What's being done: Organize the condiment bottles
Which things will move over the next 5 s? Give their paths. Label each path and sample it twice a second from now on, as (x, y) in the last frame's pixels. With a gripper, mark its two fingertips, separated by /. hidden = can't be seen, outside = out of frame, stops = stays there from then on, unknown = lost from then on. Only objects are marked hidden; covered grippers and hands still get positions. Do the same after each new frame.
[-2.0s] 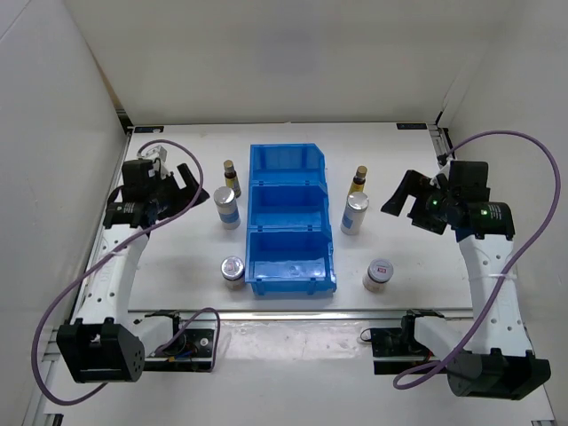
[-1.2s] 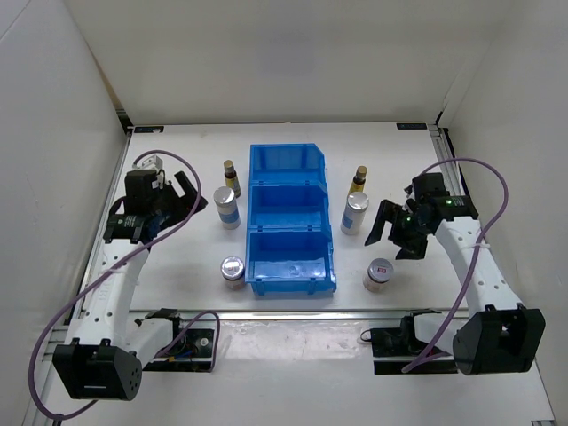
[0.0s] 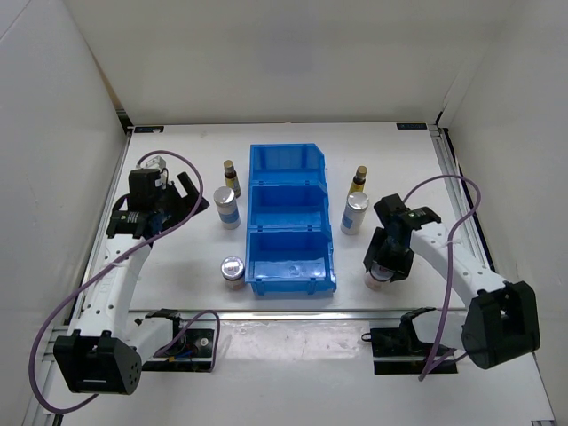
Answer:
short jar with silver lid: (378, 275) (357, 230) (317, 256) stops
robot's left gripper: (181, 216)/(207, 203) (182, 217)/(207, 203) (184, 219)/(209, 206) (192, 221)/(218, 211) (198, 242)/(224, 231) (209, 264)/(238, 256) (213, 264)/(243, 256) (214, 260)/(244, 252) (207, 262)/(237, 254) (213, 262)/(243, 256) (217, 262)/(245, 257)
robot's right gripper: (369, 270)/(391, 279) (351, 231)/(375, 235) (306, 255)/(327, 250) (303, 258)/(324, 252) (301, 246)/(332, 237) (306, 239)/(338, 230) (308, 240)/(340, 231) (312, 243)/(343, 234) (313, 244)/(344, 235) (315, 246)/(346, 237) (316, 247)/(348, 238)

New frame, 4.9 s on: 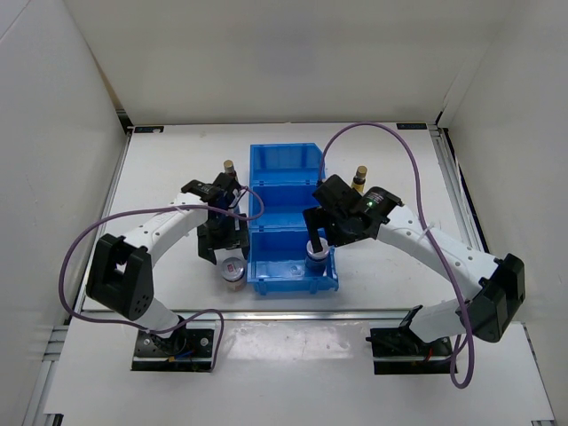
short jar with silver lid: (233, 273) (233, 273) (230, 282) (229, 285) (229, 285) (229, 285) (229, 284) (225, 270) (236, 224) (262, 246) (263, 256)
robot's left gripper: (217, 262)/(245, 257) (219, 264)/(244, 260) (220, 271)/(235, 268) (213, 271)/(239, 266) (211, 272)/(241, 266) (215, 283)/(245, 280) (217, 289)/(240, 286) (213, 276)/(237, 273) (222, 222)/(247, 218) (256, 240)/(280, 241) (252, 252)/(275, 255)
robot's right gripper: (316, 247)/(348, 238) (316, 248)/(347, 239) (318, 246)/(350, 237) (318, 247)/(350, 237) (318, 246)/(350, 237) (317, 244)/(348, 235) (317, 244)/(349, 235) (317, 244)/(349, 235) (322, 239)/(355, 230) (344, 223)/(379, 220) (347, 223)/(382, 221)

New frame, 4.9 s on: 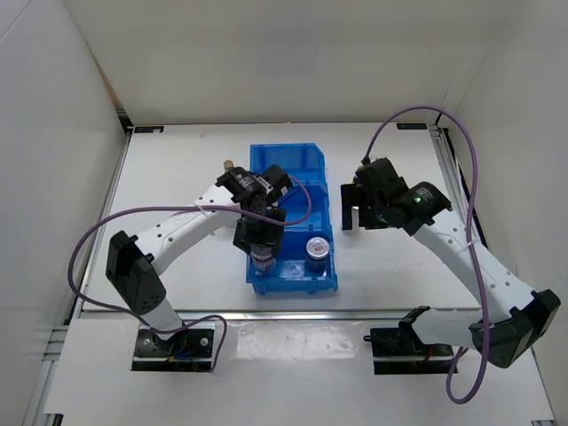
blue three-compartment bin: (289, 218) (289, 218) (287, 218) (286, 218) (286, 218) (284, 213) (282, 207) stops
short jar with silver lid: (317, 253) (317, 253) (312, 254) (311, 254) (311, 254) (311, 249) (311, 239) stops
short jar with silver lid: (263, 256) (264, 255) (264, 252) (264, 251) (264, 251) (265, 248) (266, 242) stops
tall white shaker with blue label: (354, 213) (354, 213) (354, 213) (353, 208) (343, 187) (320, 178) (313, 180) (307, 165) (308, 184) stops
robot's left gripper: (251, 252)/(275, 255) (253, 249)/(276, 254) (250, 244)/(280, 250) (239, 198)/(272, 200) (199, 201)/(230, 197) (192, 204)/(222, 198) (194, 201)/(224, 196) stops
robot's right gripper: (347, 222)/(381, 220) (350, 216)/(385, 215) (342, 213)/(373, 211) (346, 206)/(366, 205) (334, 180)/(356, 179) (310, 179)/(330, 177) (306, 186)/(325, 183) (301, 166)/(320, 162) (303, 188)/(321, 183) (303, 192)/(321, 188) (303, 187)/(321, 181)

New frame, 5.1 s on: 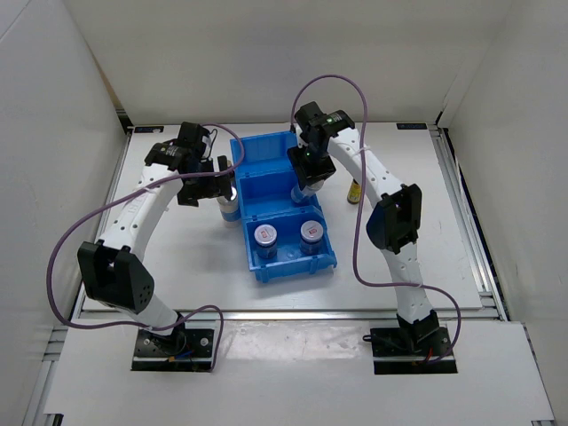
tall white shaker with blue label: (229, 206) (229, 206) (229, 206) (229, 206) (229, 206) (229, 206) (228, 201) (240, 172) (255, 188) (259, 193) (265, 196)
robot's left gripper: (199, 204)/(229, 198) (200, 204)/(230, 199) (201, 204)/(231, 199) (203, 204)/(233, 199) (205, 201)/(234, 194) (215, 206)/(242, 200) (216, 199)/(237, 195) (229, 163)/(252, 159) (244, 182)/(266, 180) (248, 189)/(277, 186) (219, 154)/(251, 148)
robot's right gripper: (303, 188)/(320, 182) (302, 190)/(319, 183) (302, 189)/(321, 179) (302, 186)/(323, 173) (304, 184)/(332, 173) (318, 199)/(347, 191) (329, 207)/(360, 199) (347, 213)/(380, 206) (351, 212)/(386, 208) (348, 210)/(384, 206) (344, 186)/(376, 188)

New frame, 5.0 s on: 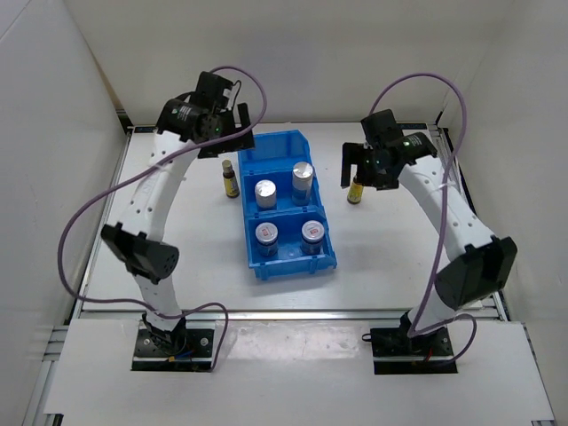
small brown bottle with yellow label: (357, 185) (357, 185) (357, 185) (357, 180) (354, 161) (338, 154) (319, 145) (302, 148) (292, 156) stops
robot's left gripper: (219, 154)/(251, 148) (200, 185)/(231, 182) (201, 182)/(232, 180) (200, 182)/(231, 180) (200, 182)/(231, 180) (200, 184)/(231, 183) (201, 186)/(232, 185) (203, 187)/(233, 186) (205, 188)/(235, 187) stops
robot's right gripper: (344, 186)/(376, 188) (342, 182)/(367, 182) (358, 172)/(371, 173) (357, 175)/(366, 176) (353, 153)/(363, 153) (336, 137)/(345, 137) (315, 127)/(324, 126) (298, 133)/(306, 131) (287, 150)/(294, 148) (283, 150)/(291, 147) (278, 151)/(295, 144)

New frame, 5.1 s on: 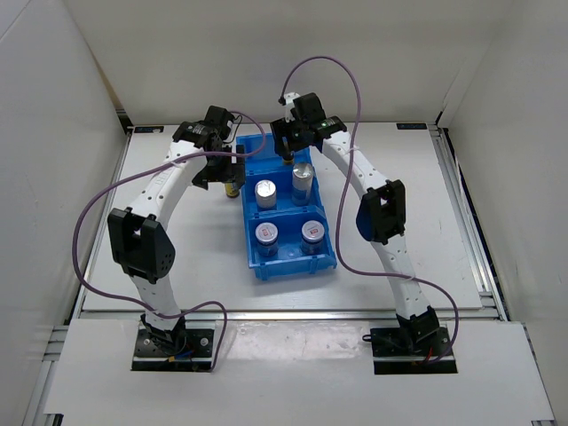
small brown bottle with yellow label: (231, 178) (231, 178) (231, 178) (231, 176) (230, 164) (238, 146) (256, 152) (260, 160) stops
robot's left gripper: (208, 187)/(238, 186) (200, 181)/(230, 178) (217, 171)/(239, 166) (222, 171)/(237, 167) (223, 158)/(233, 156) (227, 135)/(238, 133) (251, 141)/(262, 140) (253, 158)/(266, 157) (247, 157)/(272, 154) (225, 121)/(256, 118) (189, 175)/(221, 173)
robot's right gripper: (276, 151)/(297, 143) (288, 122)/(316, 115) (314, 164)/(342, 159) (323, 159)/(351, 154) (323, 161)/(351, 156) (325, 164)/(354, 160) (327, 168)/(355, 164) (335, 172)/(365, 169) (338, 171)/(369, 169) (346, 173)/(378, 173) (357, 172)/(390, 175)

